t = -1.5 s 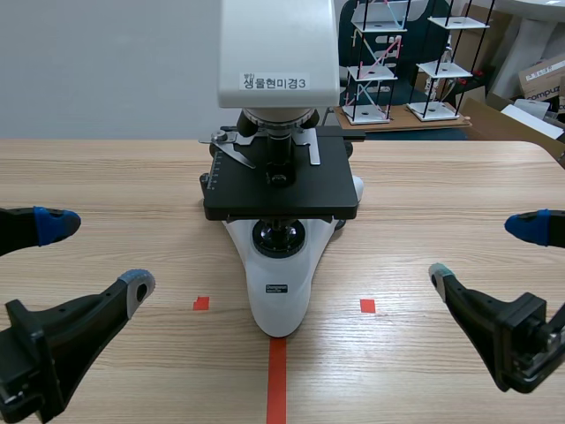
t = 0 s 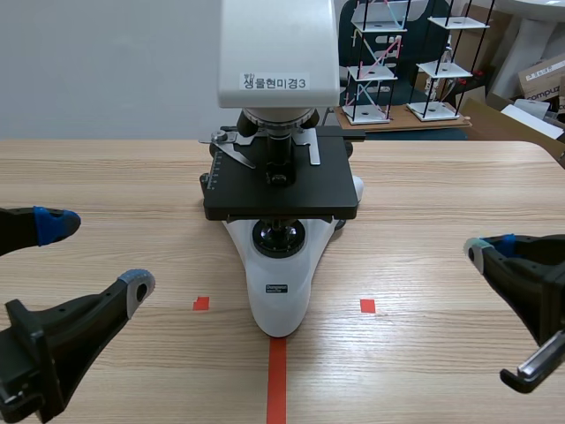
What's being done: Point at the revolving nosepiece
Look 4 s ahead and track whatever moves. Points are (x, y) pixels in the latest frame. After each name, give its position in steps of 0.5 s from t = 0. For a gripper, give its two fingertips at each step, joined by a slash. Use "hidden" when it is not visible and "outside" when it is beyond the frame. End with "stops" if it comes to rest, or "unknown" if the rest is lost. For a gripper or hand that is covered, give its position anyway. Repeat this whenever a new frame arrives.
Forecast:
robot's right gripper: (485, 250)/(485, 250) (479, 173)/(480, 173) (441, 124)/(441, 124) (413, 108)/(413, 108) (373, 115)/(373, 115) stops

